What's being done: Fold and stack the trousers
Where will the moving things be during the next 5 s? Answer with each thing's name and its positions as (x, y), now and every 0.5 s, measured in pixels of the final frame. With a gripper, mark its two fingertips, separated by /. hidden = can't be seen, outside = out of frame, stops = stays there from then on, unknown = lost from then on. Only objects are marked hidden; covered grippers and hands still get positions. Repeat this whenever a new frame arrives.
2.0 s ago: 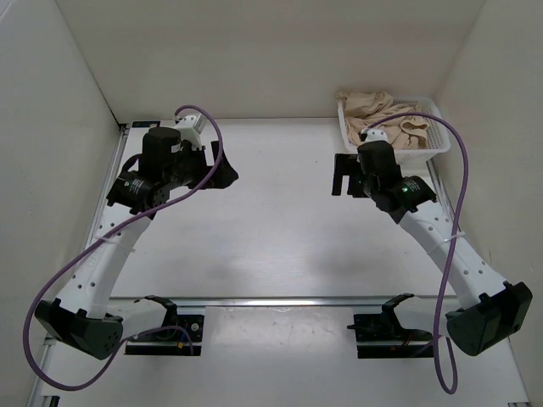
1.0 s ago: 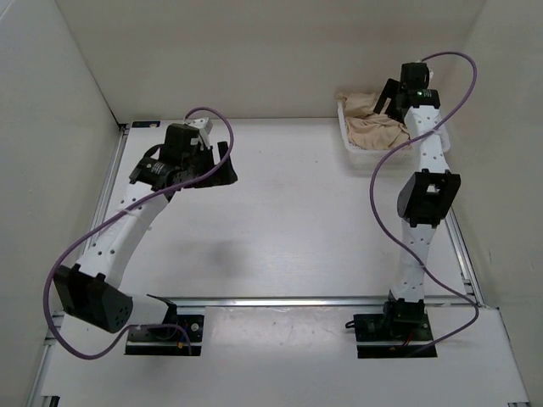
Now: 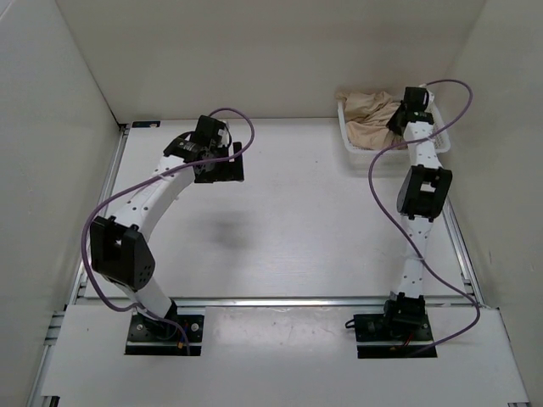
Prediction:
beige trousers: (383, 121) (388, 86) (291, 246) (284, 259) (283, 261) (273, 216) (260, 162) (288, 220) (288, 220) (284, 217) (270, 208)
robot's left gripper: (214, 181)/(242, 179) (207, 178)/(229, 173) (172, 171)/(201, 162) (254, 236)/(281, 237) (279, 251)/(279, 251) (234, 111)/(234, 111) (176, 184)/(199, 174) (202, 210)/(202, 209) (222, 187)/(241, 179) (225, 207)/(225, 207) (284, 138)/(284, 138)
robot's right gripper: (393, 128)/(393, 128) (386, 37)/(386, 37) (316, 176)/(338, 179) (337, 238)/(359, 243) (330, 262)/(336, 263) (325, 148)/(325, 148) (363, 198)/(378, 201) (362, 212)/(362, 212) (353, 230)/(357, 231) (354, 236)/(360, 237) (368, 214)/(377, 217)

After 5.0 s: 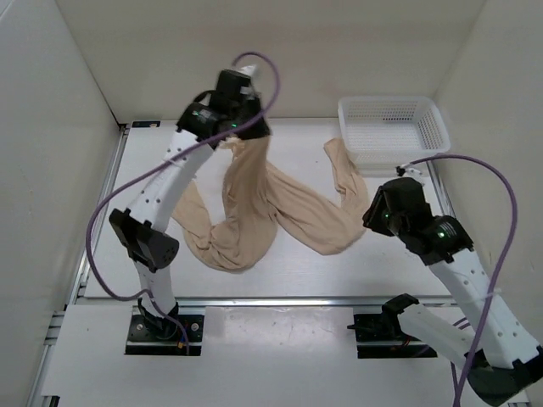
beige trousers: (270, 208) (296, 232) (293, 232) (293, 232) (290, 227) (282, 212) (282, 212) (282, 212) (282, 209) (282, 202) (290, 152)
robot's left gripper: (270, 134)/(270, 134) (324, 212)/(349, 215) (210, 210)/(236, 199) (229, 235)/(232, 234) (227, 211)/(227, 211) (205, 203)/(231, 193) (196, 226)/(216, 216) (199, 228)/(221, 216) (212, 233)/(218, 230) (211, 191)/(211, 191) (173, 140)/(175, 139)
robot's right gripper: (365, 216)/(373, 219) (393, 229)/(410, 239) (349, 258)/(366, 266) (302, 246)/(320, 245) (314, 206)/(314, 206) (331, 164)/(350, 169) (320, 232)/(337, 237) (313, 236)/(323, 240) (319, 231)/(319, 231) (331, 166)/(331, 166) (388, 141)/(388, 141)

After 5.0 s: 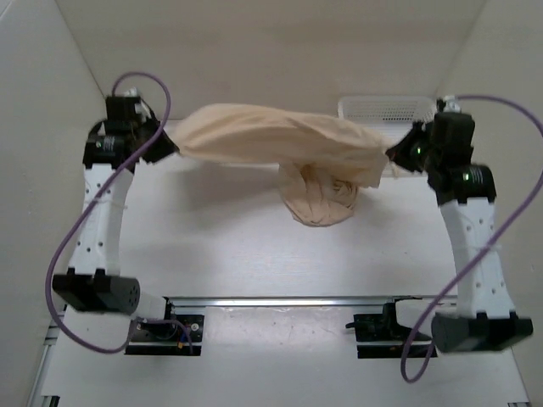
beige trousers: (290, 151) (288, 198) (289, 198) (290, 195) (298, 179) (297, 208) (297, 208) (299, 208) (293, 188) (292, 184) (295, 188)
robot's left gripper: (173, 152)/(178, 148) (187, 193)/(187, 193) (181, 200)/(199, 189) (194, 180)/(194, 180) (163, 127)/(164, 127) (158, 186)/(158, 186) (149, 224)/(160, 210) (160, 194)/(160, 194) (132, 110)/(132, 110) (148, 196)/(162, 184) (151, 199)/(166, 184)
robot's right gripper: (389, 151)/(389, 151) (390, 238)/(390, 238) (393, 231)/(393, 231) (391, 225)/(391, 225) (415, 184)/(415, 184) (411, 217)/(411, 217) (409, 216)/(409, 216) (407, 209)/(407, 209) (438, 128)/(438, 128) (415, 224)/(415, 224) (414, 216)/(414, 216)

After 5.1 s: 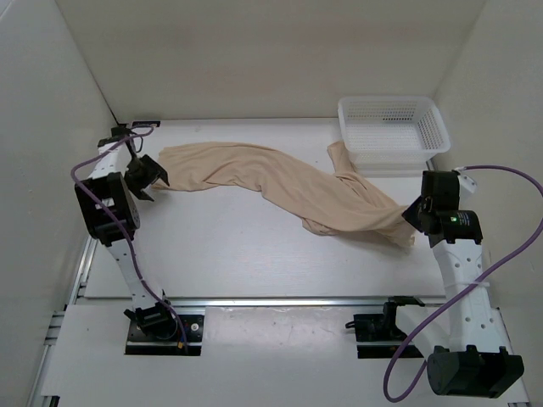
beige trousers: (295, 188) (295, 187) (295, 179) (306, 175) (309, 169) (292, 201) (290, 230) stops
robot's left gripper: (153, 200)/(167, 185) (166, 178)/(166, 178) (126, 114)/(126, 114) (121, 141)/(121, 141) (125, 119)/(125, 119) (118, 170)/(118, 170) (122, 183)/(138, 163) (186, 165)/(207, 155) (184, 177)/(205, 167) (186, 177)/(206, 167) (194, 178)/(215, 168)
robot's right gripper: (414, 216)/(414, 216) (415, 210)/(415, 210) (444, 165)/(444, 165) (447, 138)/(447, 138) (445, 114)/(445, 114) (433, 212)/(433, 212) (425, 228)/(435, 240) (313, 191)/(332, 194) (312, 192)/(316, 193) (340, 211)/(340, 211) (334, 188)/(354, 192)

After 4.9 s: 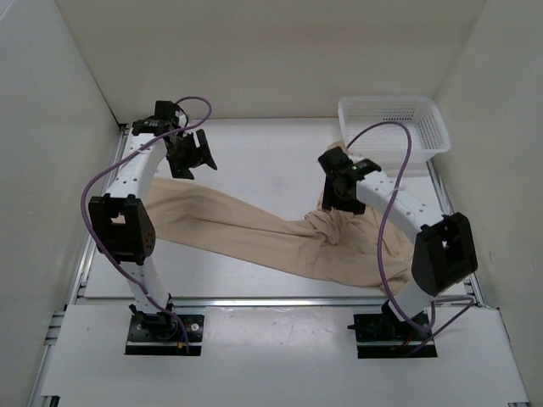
beige trousers: (292, 233) (292, 233) (290, 232) (284, 228) (273, 221) (273, 221) (272, 221) (267, 218) stops
robot's left gripper: (194, 177)/(215, 168) (193, 179)/(215, 169) (193, 180)/(214, 171) (180, 181)/(201, 170) (187, 184)/(210, 173) (207, 174)/(228, 165) (215, 170)/(215, 170) (166, 128)/(166, 128) (169, 129)/(169, 129) (170, 129)/(170, 129) (155, 133)/(162, 127)
robot's right gripper: (333, 209)/(354, 212) (335, 169)/(350, 173) (340, 179)/(340, 179) (281, 147)/(281, 147) (300, 168)/(306, 168) (388, 208)/(391, 210) (390, 209)/(396, 213) (380, 211)/(395, 227) (389, 206)/(399, 222) (397, 221)/(397, 221) (420, 194)/(420, 194)

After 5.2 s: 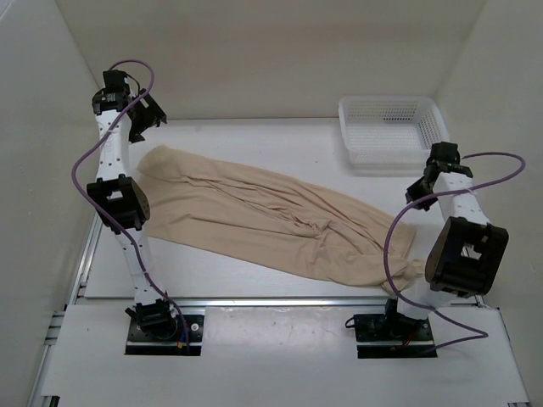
beige trousers: (265, 219) (265, 219) (265, 219) (265, 219) (266, 214) (265, 205) (263, 207) stops
robot's left gripper: (146, 138)/(165, 122) (179, 156)/(195, 146) (177, 157)/(196, 144) (193, 160)/(194, 159) (183, 153)/(183, 153) (159, 119)/(159, 119) (164, 107)/(165, 106) (157, 117)/(161, 115) (154, 169)/(170, 158) (162, 171)/(174, 162) (164, 165)/(164, 165)
robot's right gripper: (410, 204)/(411, 205) (396, 209)/(403, 215) (389, 215)/(398, 223) (395, 220)/(395, 220) (405, 207)/(405, 207) (421, 196)/(421, 196) (420, 176)/(423, 179) (409, 185)/(419, 194) (389, 221)/(399, 230) stops

